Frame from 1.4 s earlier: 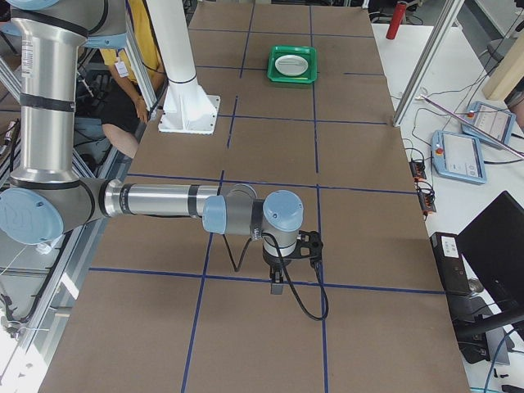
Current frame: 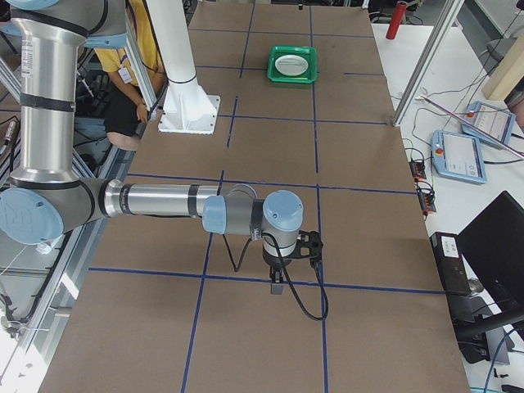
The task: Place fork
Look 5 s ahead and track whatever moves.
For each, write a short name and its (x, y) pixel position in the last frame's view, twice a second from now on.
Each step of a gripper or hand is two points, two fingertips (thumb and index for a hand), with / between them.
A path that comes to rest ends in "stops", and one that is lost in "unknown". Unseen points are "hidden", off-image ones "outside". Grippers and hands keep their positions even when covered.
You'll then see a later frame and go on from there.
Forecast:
pale plastic fork: (292, 65) (292, 65) (292, 65) (292, 65) (292, 65) (292, 64) (295, 58) (298, 52) stops
right gripper: (300, 10)/(300, 7) (298, 30)/(298, 27) (296, 50)/(296, 47) (294, 61)/(294, 58) (293, 64)/(293, 61) (292, 66)/(292, 64) (295, 60)/(295, 58) (298, 54)/(298, 52) stops
human hand: (148, 114)/(146, 122) (146, 108)/(144, 117) (143, 103)/(142, 113) stops

